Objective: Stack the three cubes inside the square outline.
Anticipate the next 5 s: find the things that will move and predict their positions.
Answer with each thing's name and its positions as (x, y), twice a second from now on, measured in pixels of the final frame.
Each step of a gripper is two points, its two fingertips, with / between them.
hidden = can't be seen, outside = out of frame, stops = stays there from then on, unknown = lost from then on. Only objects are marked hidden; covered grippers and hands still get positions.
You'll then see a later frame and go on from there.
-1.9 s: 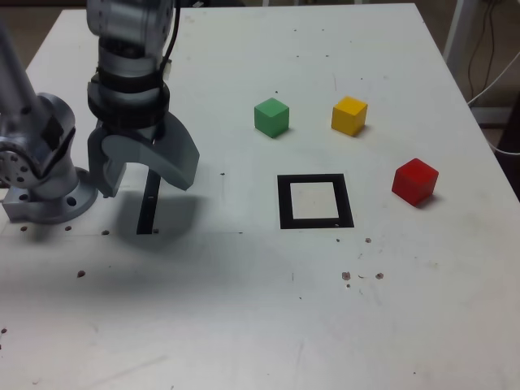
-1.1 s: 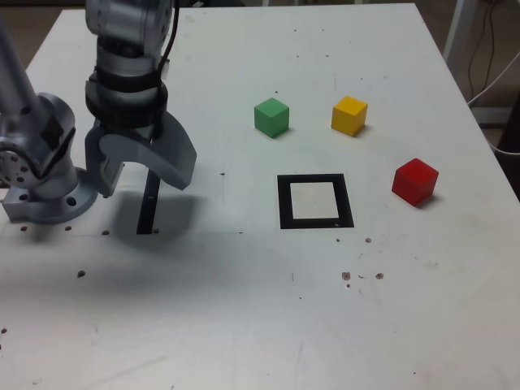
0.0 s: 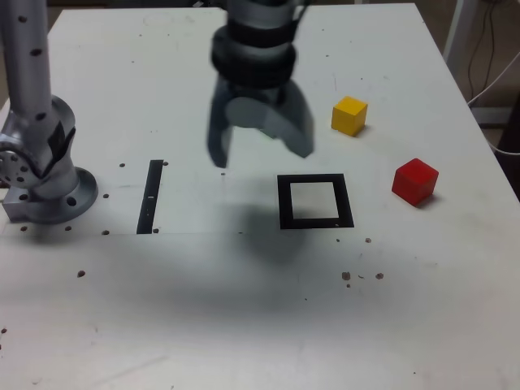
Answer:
gripper: (302, 171)/(227, 155) (371, 167)/(294, 155) (414, 165)/(338, 153) (461, 177)/(384, 167) (462, 180)/(386, 168) (449, 189)/(378, 159) (449, 189)/(385, 150) (455, 201)/(393, 161) (450, 212)/(392, 172) (422, 196)/(393, 175) (418, 194)/(395, 178)

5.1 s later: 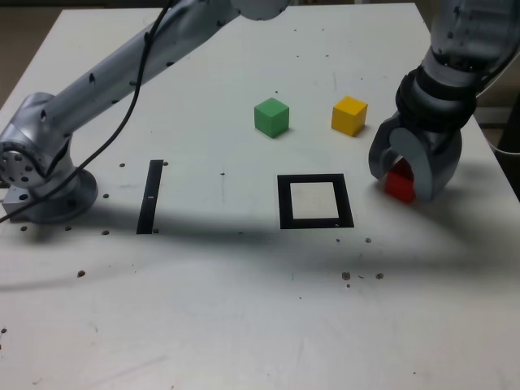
red cube: (406, 180) (402, 178) (376, 156) (339, 143) (330, 156) (319, 170) (314, 183) (314, 192) stops
gripper: (418, 194)/(395, 178) (418, 194)/(395, 178) (392, 170)/(367, 154) (356, 154)/(328, 142) (343, 168)/(314, 162) (333, 179)/(305, 173) (328, 193)/(300, 187) (332, 204)/(299, 198) (360, 208)/(296, 196) (354, 186)/(286, 173) (351, 154)/(280, 142)

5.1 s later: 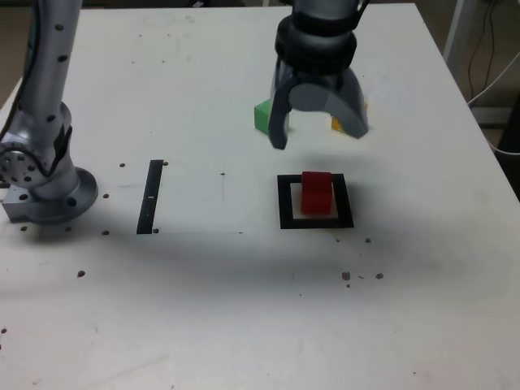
gripper: (355, 149)/(285, 137) (376, 126)/(311, 112) (388, 106)/(328, 91) (385, 107)/(326, 91) (386, 116)/(333, 89) (385, 122)/(333, 93) (379, 139)/(329, 110) (376, 142)/(332, 117) (358, 130)/(338, 119) stops

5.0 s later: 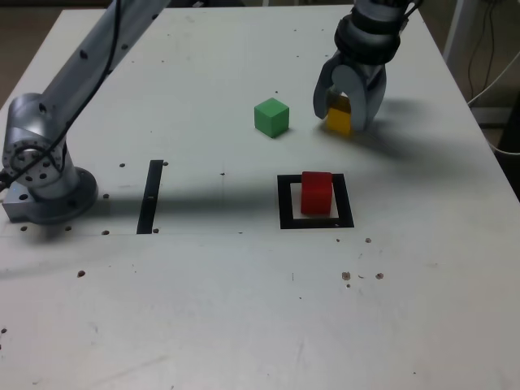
yellow cube: (343, 115) (329, 90) (318, 86) (315, 117) (309, 144) (313, 156) (316, 166) (318, 171) stops
gripper: (356, 129)/(336, 118) (346, 102)/(325, 91) (334, 101)/(311, 91) (330, 131)/(303, 122) (320, 157)/(292, 150) (325, 171)/(298, 164) (328, 180)/(300, 173) (365, 192)/(298, 175) (366, 177)/(294, 160) (360, 140)/(287, 126) (340, 118)/(271, 105)

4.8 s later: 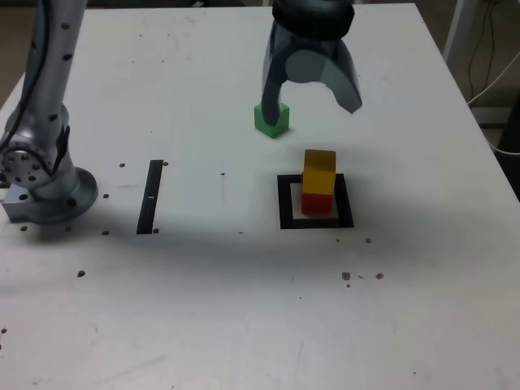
gripper: (346, 128)/(276, 114) (325, 98)/(260, 87) (314, 88)/(253, 77) (312, 90)/(252, 75) (313, 104)/(258, 79) (313, 107)/(260, 80) (305, 117)/(254, 88) (301, 136)/(254, 107) (292, 133)/(259, 114) (284, 126)/(264, 115) (283, 125)/(265, 114)

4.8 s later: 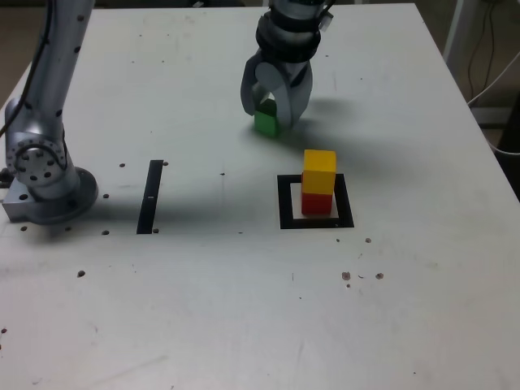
green cube: (271, 118) (270, 102) (268, 85) (265, 68) (277, 80) (294, 99) (309, 119) (315, 139) (316, 142) (317, 145) (318, 148)
gripper: (283, 126)/(264, 115) (283, 124)/(264, 113) (286, 88)/(265, 77) (283, 72)/(261, 60) (294, 83)/(270, 74) (308, 101)/(282, 94) (325, 124)/(298, 118) (330, 143)/(302, 136) (330, 145)/(303, 137) (366, 155)/(300, 136) (369, 153)/(297, 133)

